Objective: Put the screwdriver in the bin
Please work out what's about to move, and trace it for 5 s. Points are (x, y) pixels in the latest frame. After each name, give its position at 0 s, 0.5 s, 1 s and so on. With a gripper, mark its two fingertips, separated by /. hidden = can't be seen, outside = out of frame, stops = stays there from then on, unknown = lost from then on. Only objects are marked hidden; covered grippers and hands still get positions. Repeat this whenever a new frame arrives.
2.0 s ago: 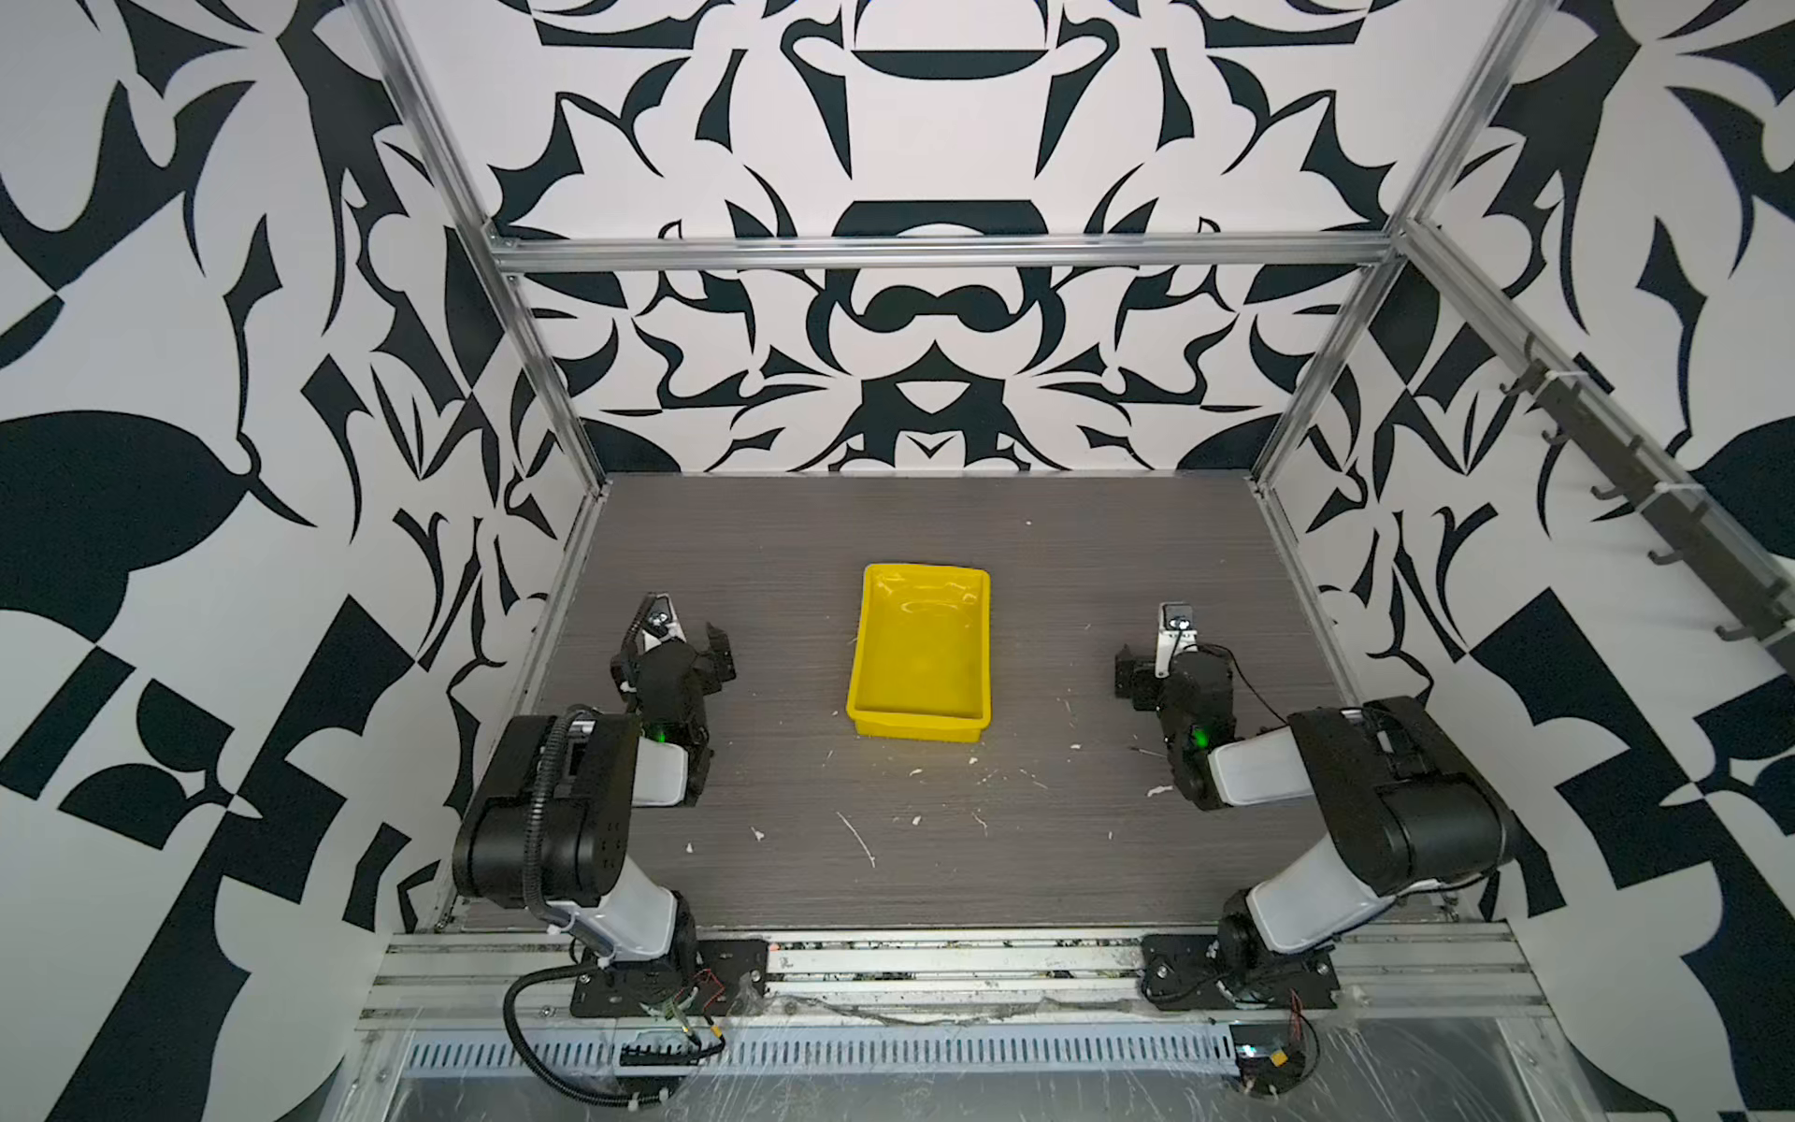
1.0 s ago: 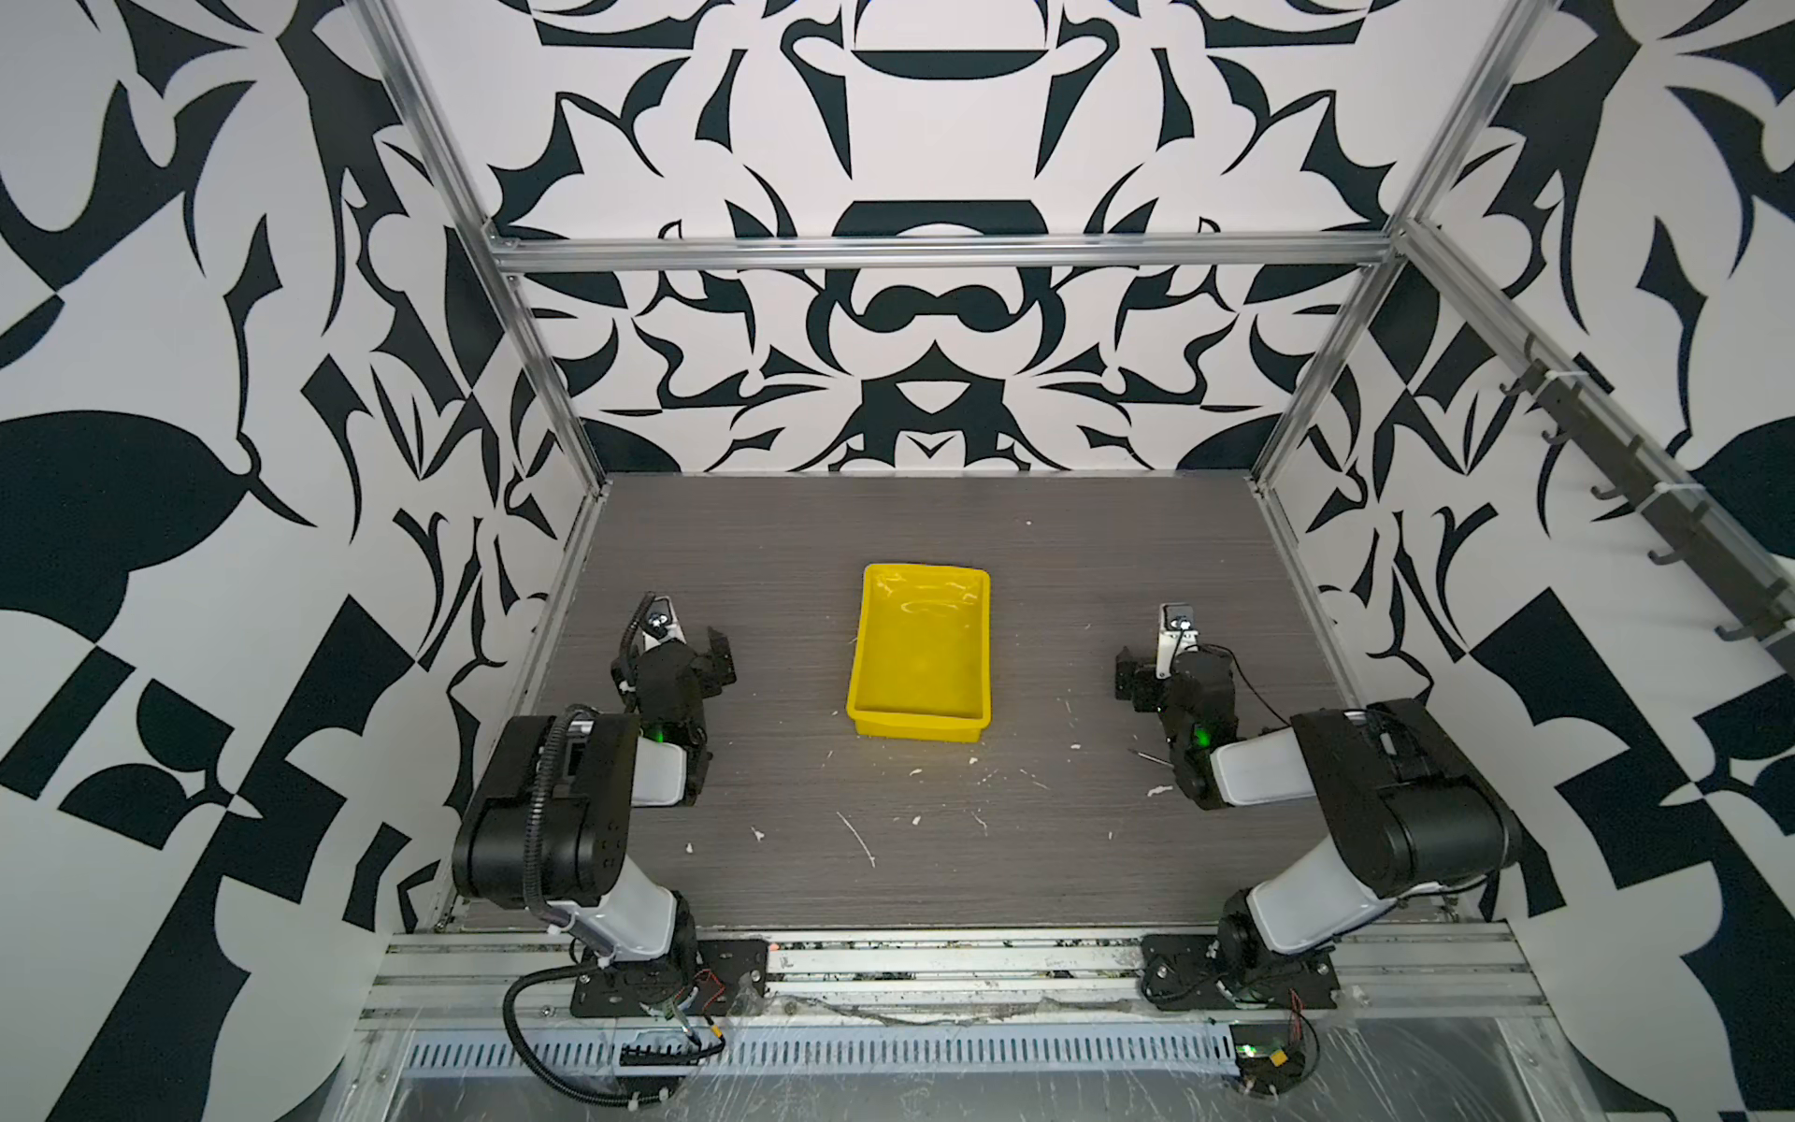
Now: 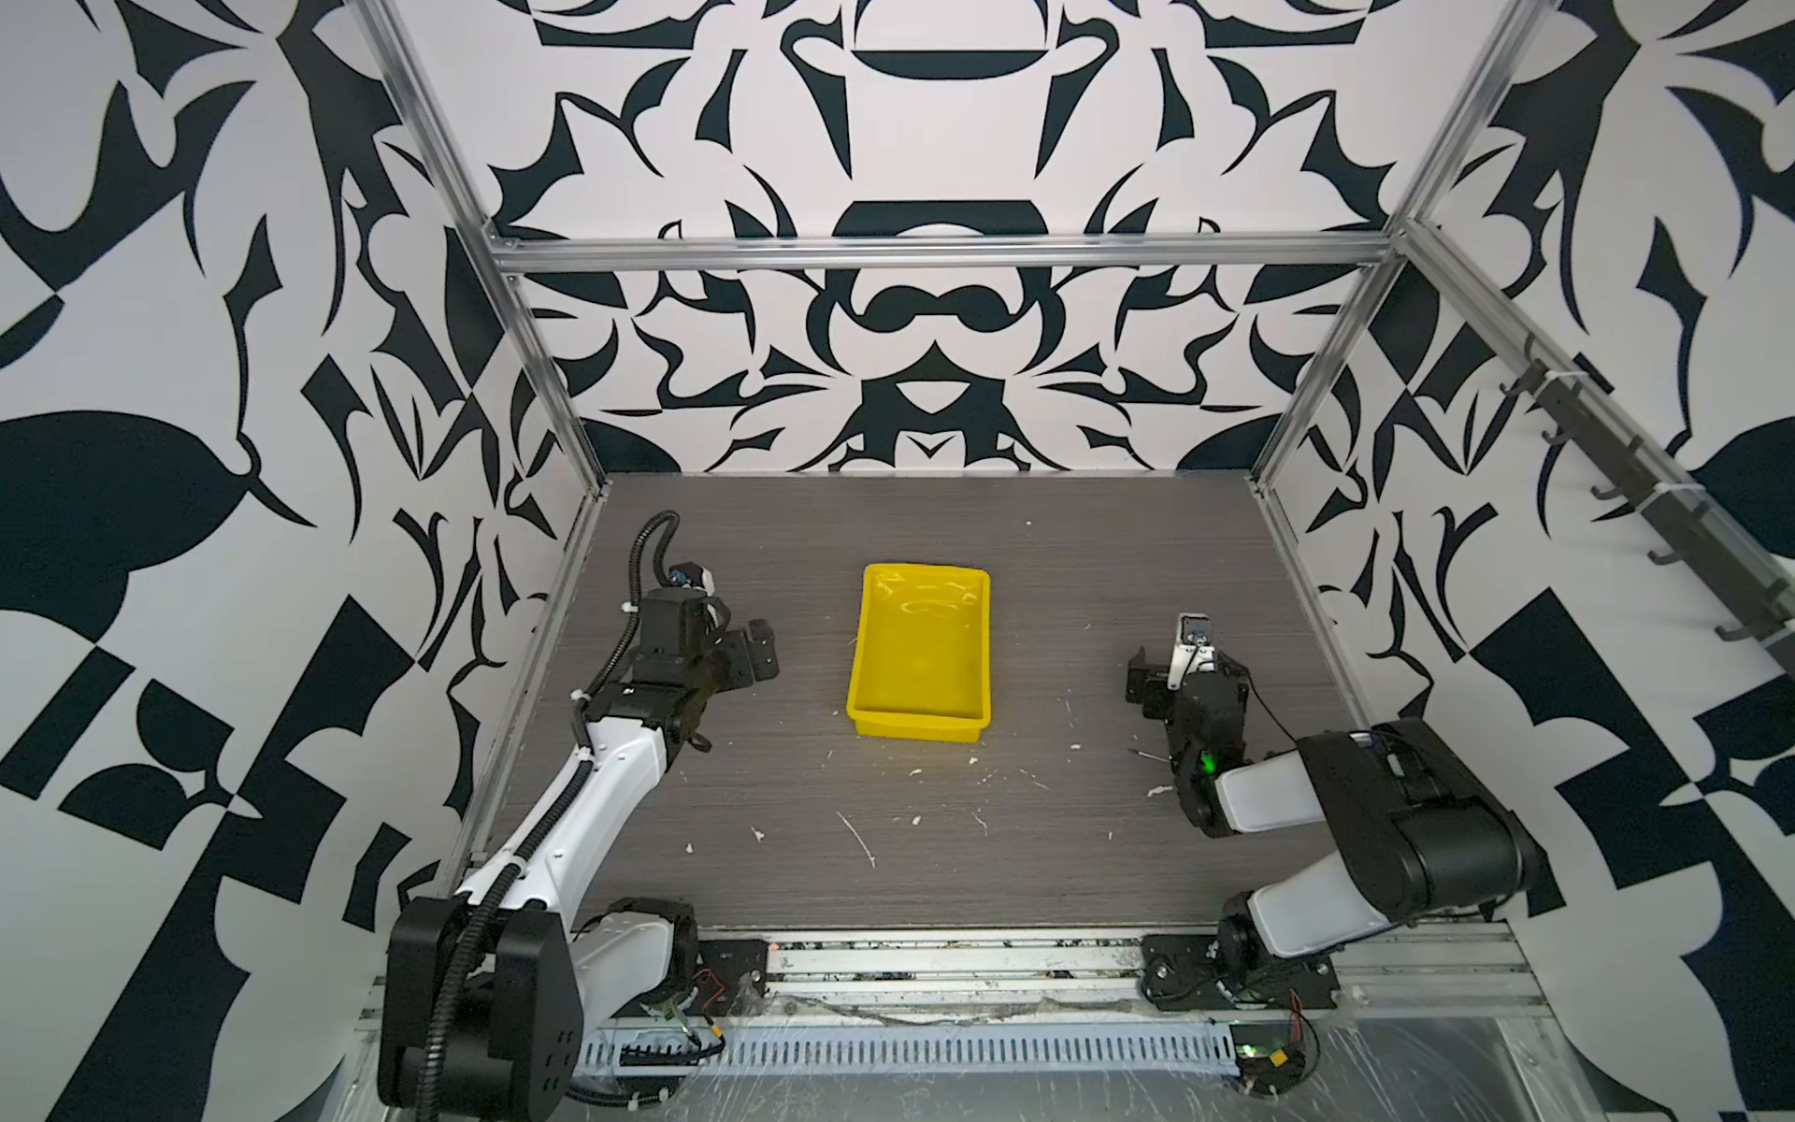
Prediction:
orange-handled screwdriver: (1198, 771) (1198, 771) (1198, 771) (1198, 771) (1198, 771) (1198, 771) (1198, 771) (1196, 756) (1225, 730) (1184, 686) (1053, 626)
left gripper: (754, 623)/(774, 662) (754, 632)/(772, 674) (714, 668)/(726, 698) (707, 676)/(713, 704) (709, 681)/(715, 709) (713, 681)/(719, 709) (715, 679)/(722, 707) (724, 669)/(740, 705) (729, 665)/(749, 704) stops
right gripper: (1130, 662)/(1141, 651) (1200, 664)/(1233, 632) (1183, 722)/(1215, 693) (1207, 776)/(1204, 731) (1226, 797)/(1203, 718) (1228, 806)/(1202, 724) (1224, 797)/(1209, 738) (1219, 775)/(1212, 740) (1243, 743)/(1236, 715) (1200, 691)/(1190, 667) (1065, 623)/(1053, 608)

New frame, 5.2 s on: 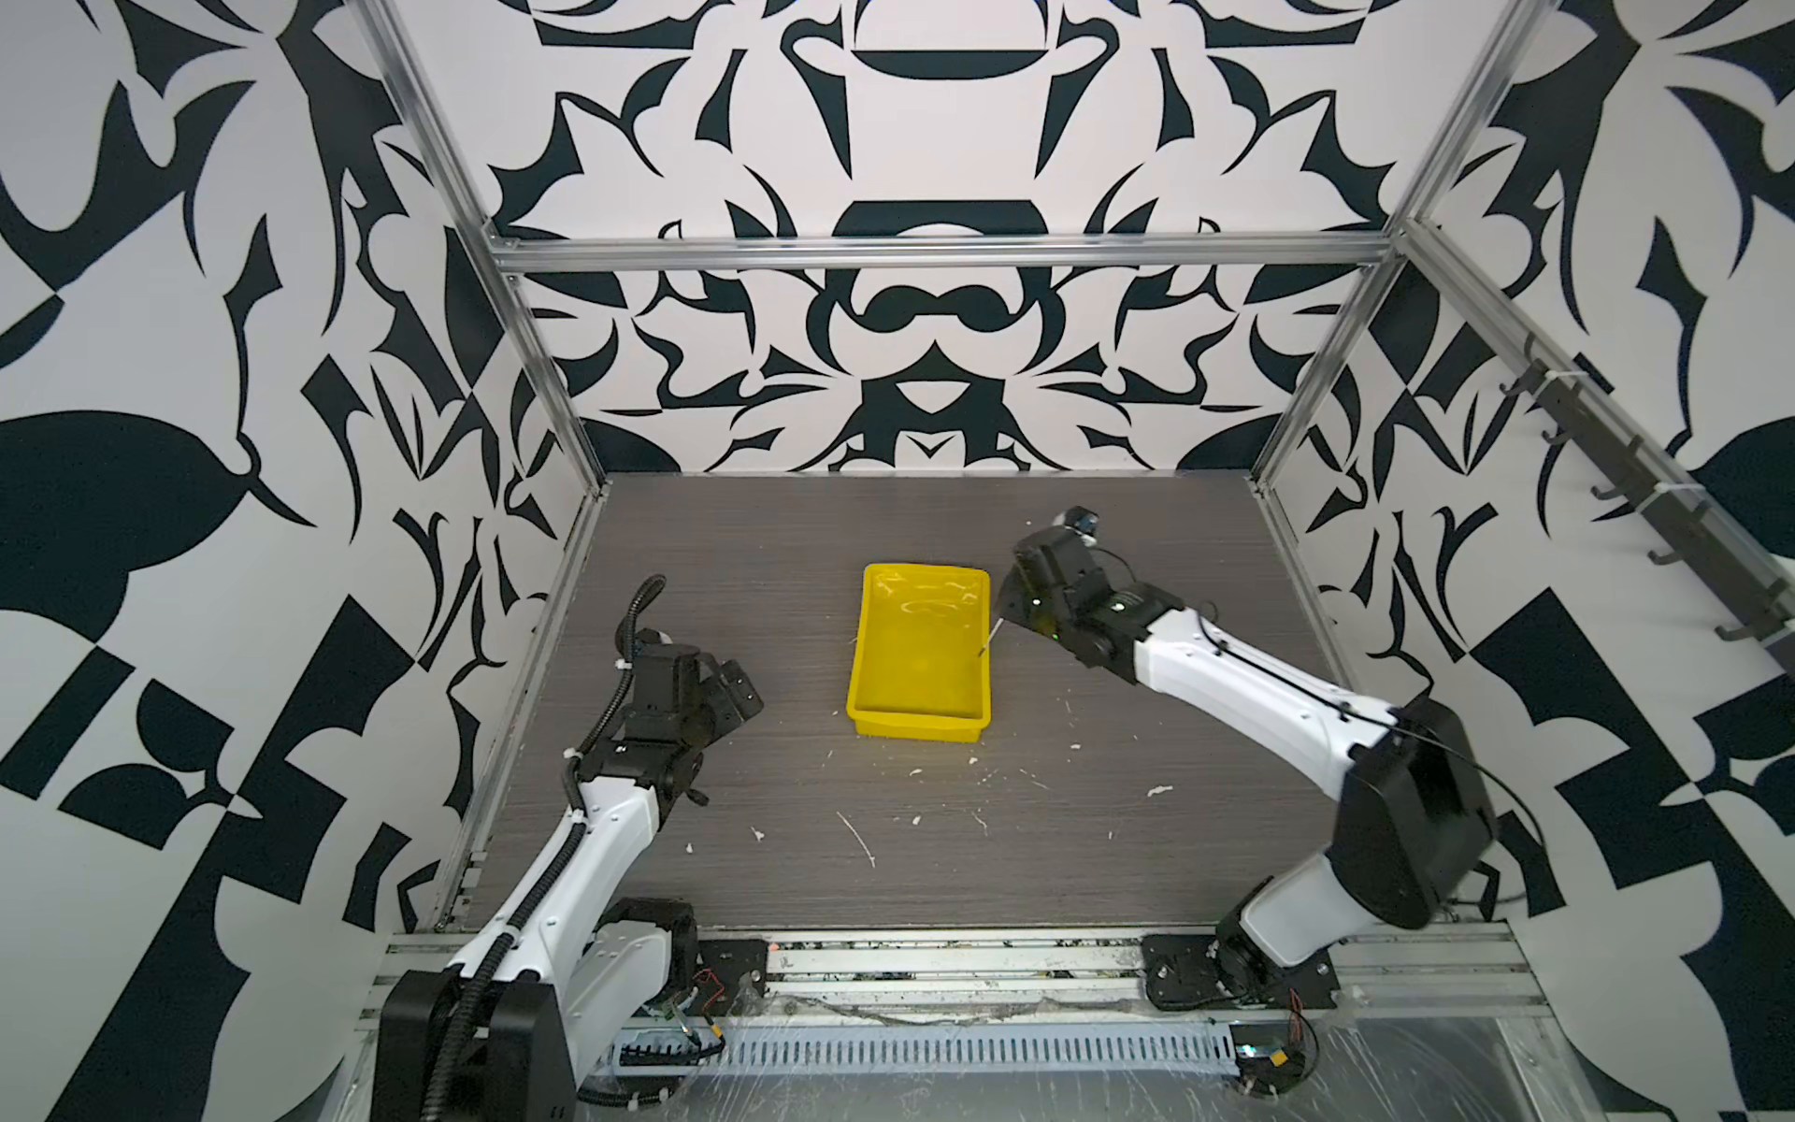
orange-handled screwdriver: (1010, 606) (938, 633) (945, 652) stops
left gripper: (738, 665)/(760, 707) (740, 662)/(763, 704) (740, 661)/(763, 703) (740, 659)/(763, 701) (740, 659)/(763, 701) (740, 659)/(763, 701) (741, 660)/(764, 702) (745, 661)/(767, 703) (749, 660)/(772, 703) (747, 641)/(768, 683) (742, 632)/(757, 671)
right gripper: (1021, 600)/(1007, 589) (950, 621)/(930, 618) (959, 637)/(936, 635) (961, 638)/(933, 637) (1010, 664)/(988, 651) (1049, 715)/(1039, 696) (1069, 741)/(1066, 722) (1086, 693)/(1093, 675) (1112, 672)/(1123, 658) stops

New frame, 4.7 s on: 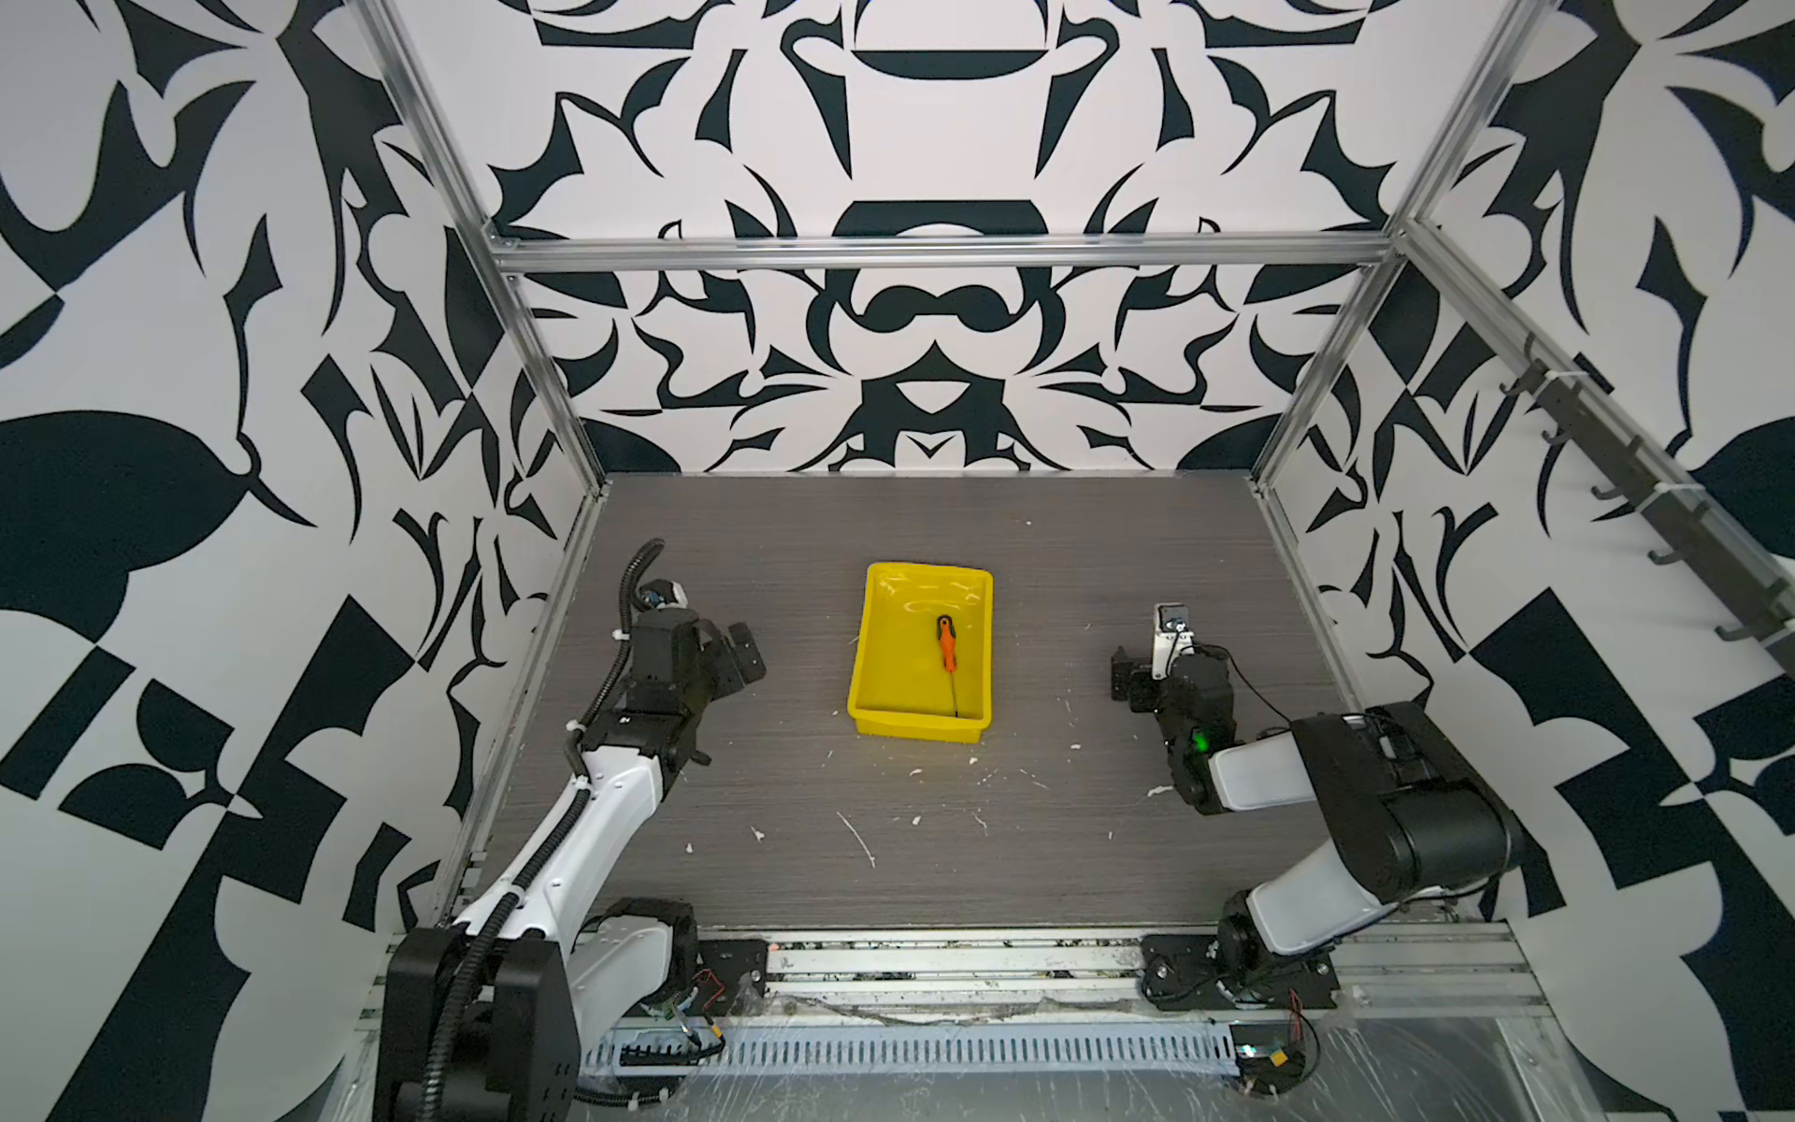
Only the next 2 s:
left gripper: (743, 626)/(763, 668) (740, 637)/(752, 673) (732, 626)/(746, 656) (719, 627)/(735, 651) (707, 628)/(723, 646)

